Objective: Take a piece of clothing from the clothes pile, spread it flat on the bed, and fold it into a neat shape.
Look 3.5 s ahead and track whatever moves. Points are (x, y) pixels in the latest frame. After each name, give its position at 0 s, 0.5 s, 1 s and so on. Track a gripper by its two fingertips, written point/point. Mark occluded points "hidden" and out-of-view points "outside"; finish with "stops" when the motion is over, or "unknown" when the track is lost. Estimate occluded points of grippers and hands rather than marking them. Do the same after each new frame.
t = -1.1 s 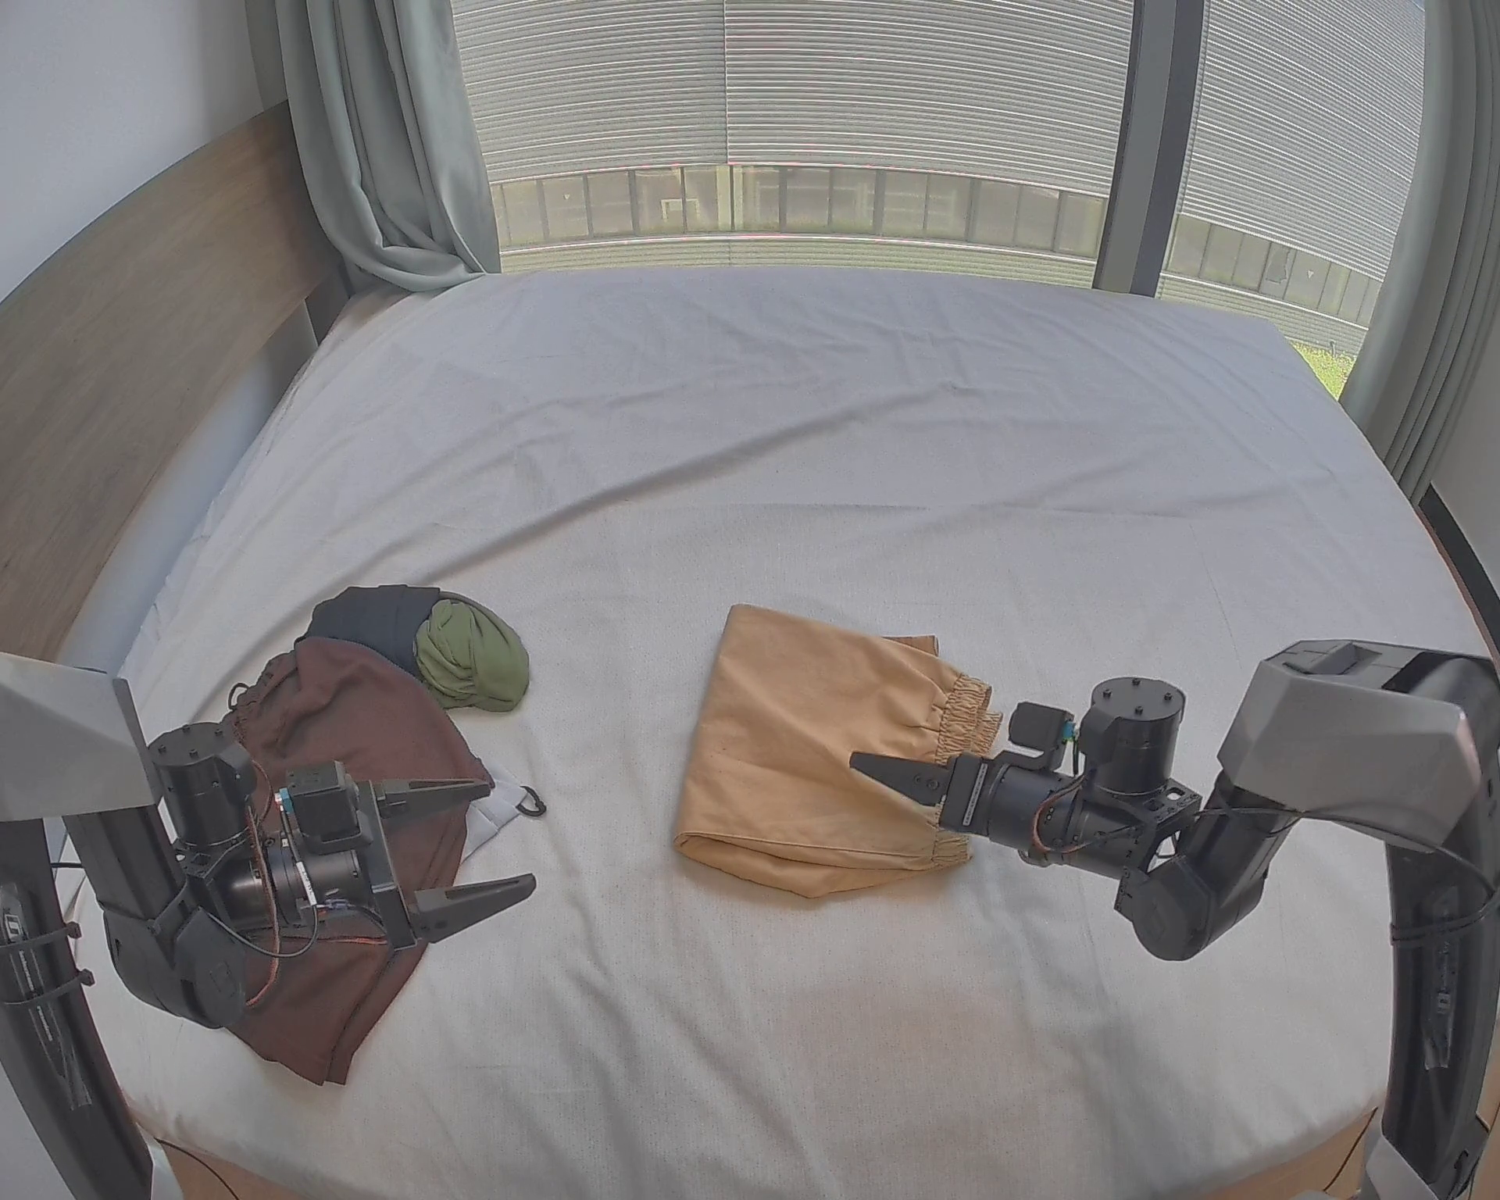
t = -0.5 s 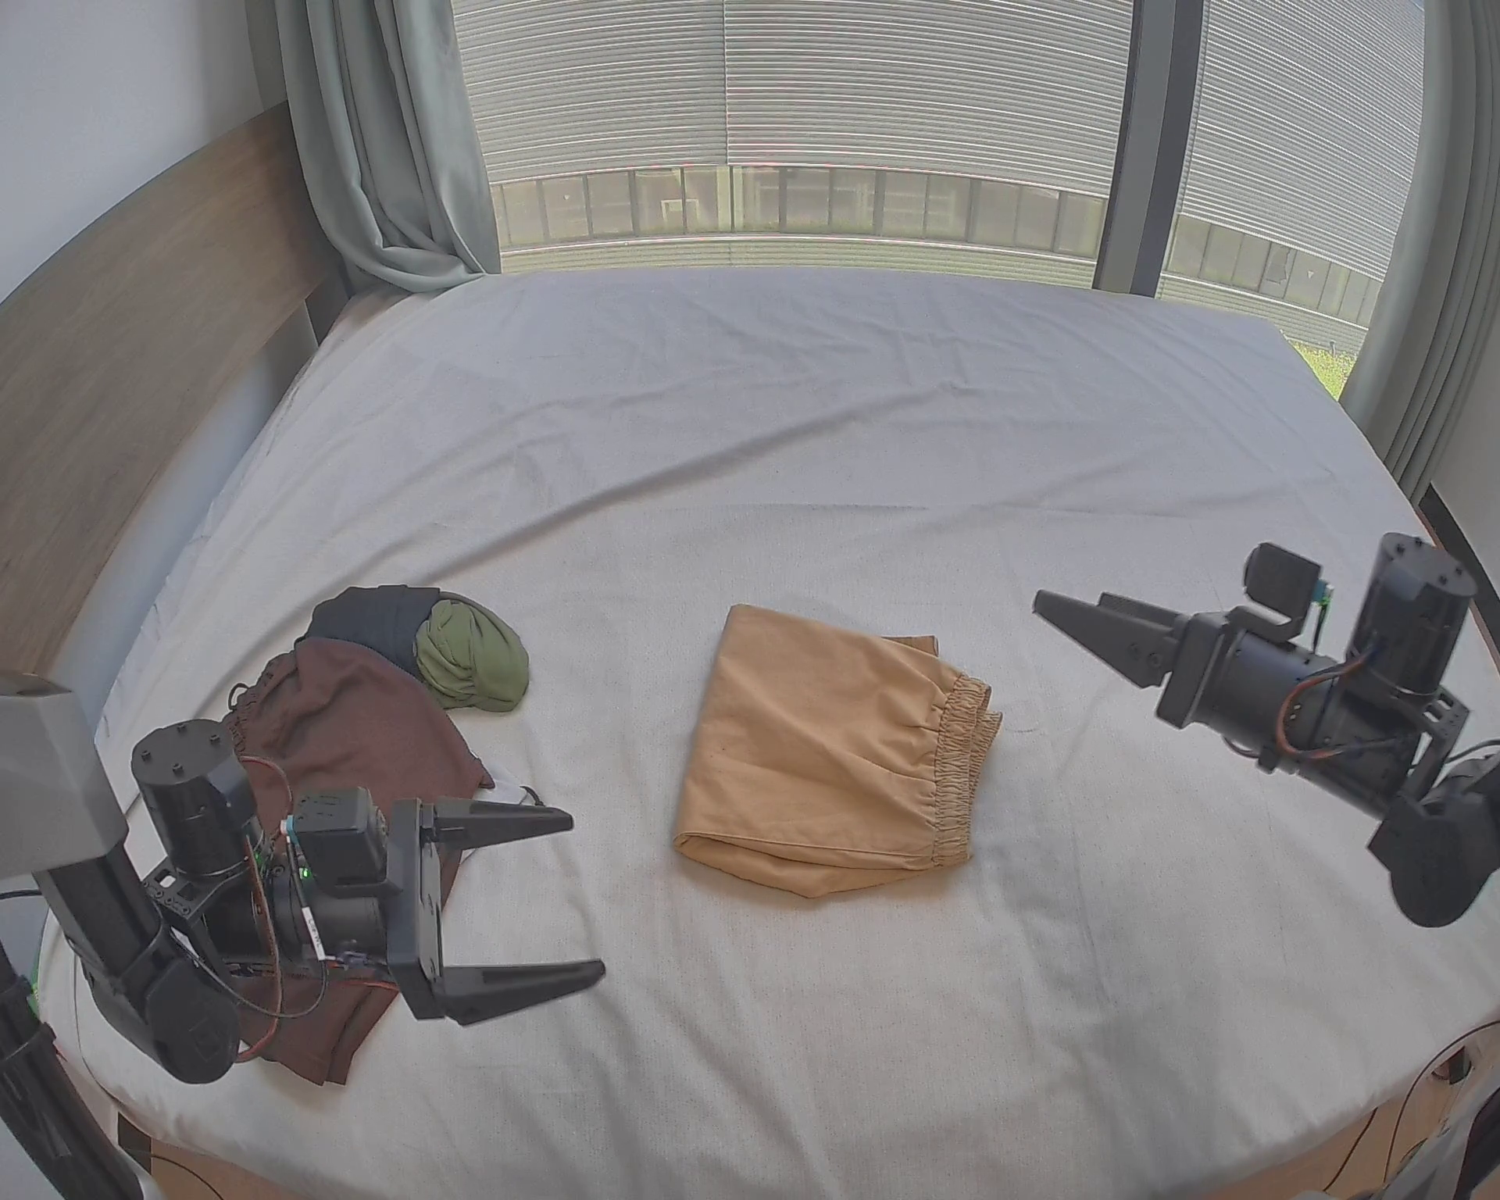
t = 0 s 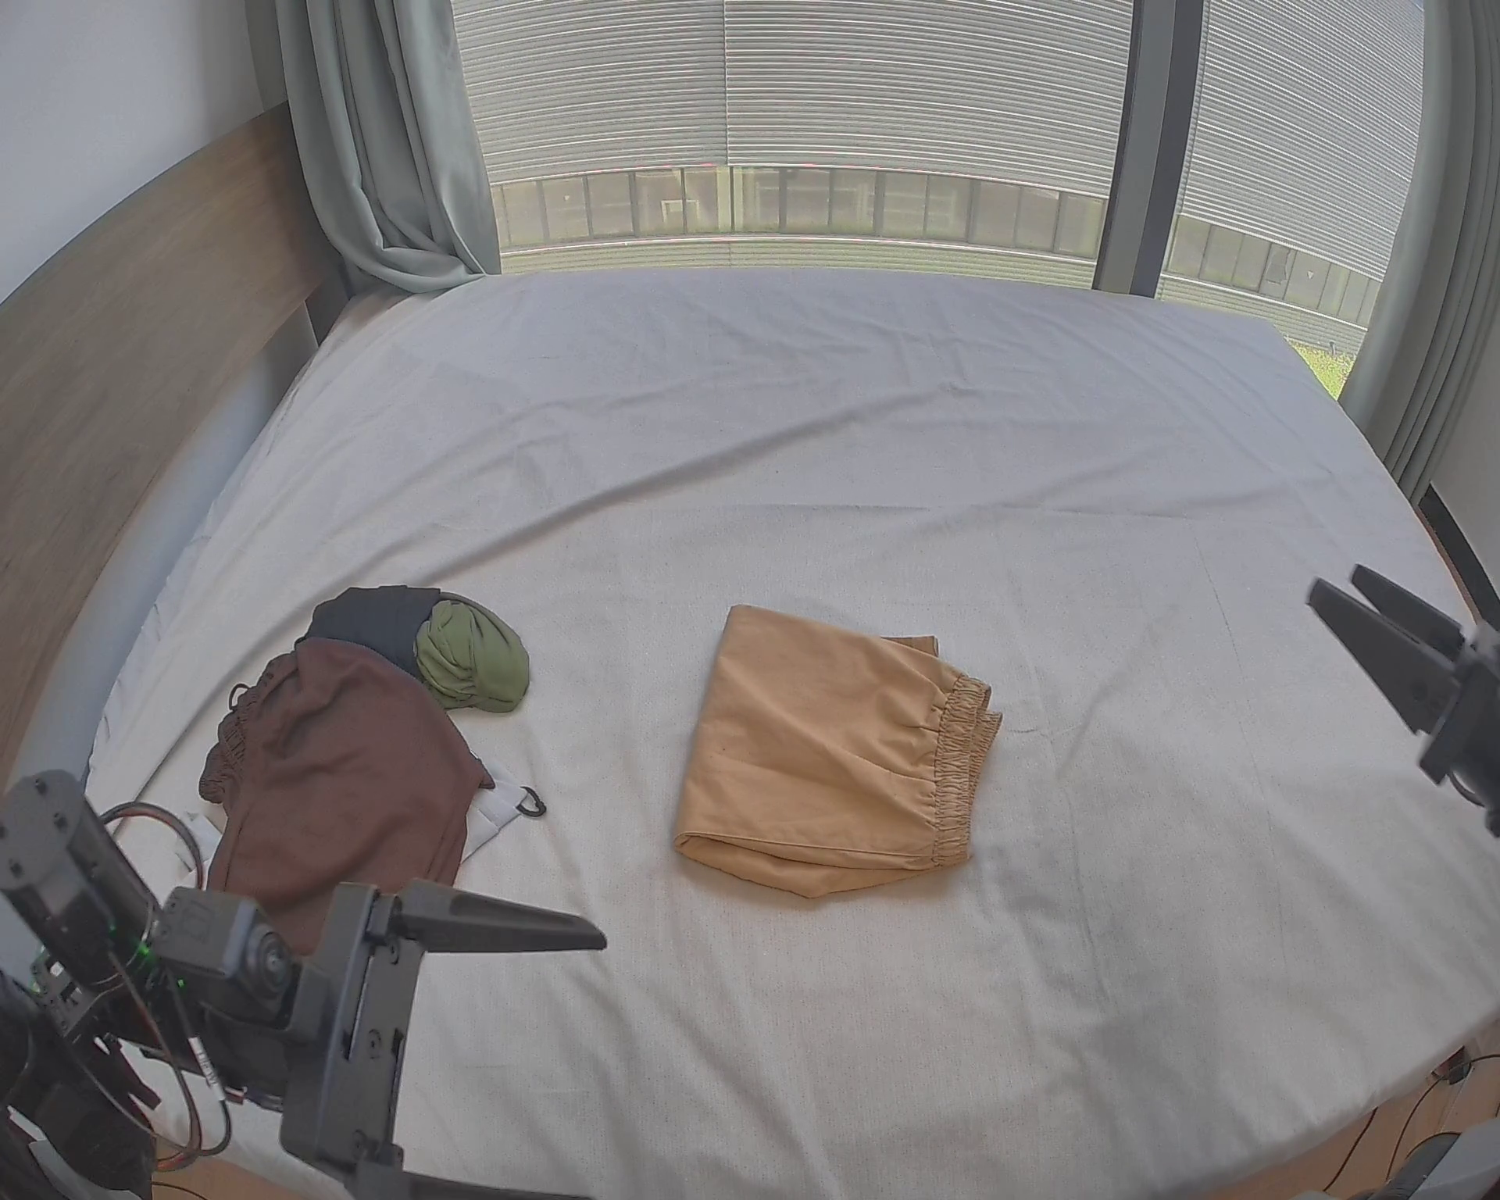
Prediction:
robot's left gripper: (584, 946)/outside (311, 945)/outside (163, 1012)/outside (138, 1055)/outside (92, 999)/(228, 1136) (58, 987)/(166, 1061) (60, 991)/(166, 1061) (71, 1004)/(179, 1071)
robot's right gripper: (1356, 594)/(1390, 579) outside (1440, 1011)/(1498, 913) (1452, 962)/outside (1456, 959)/outside (1455, 960)/outside (1449, 965)/outside (1420, 995)/(1497, 945)

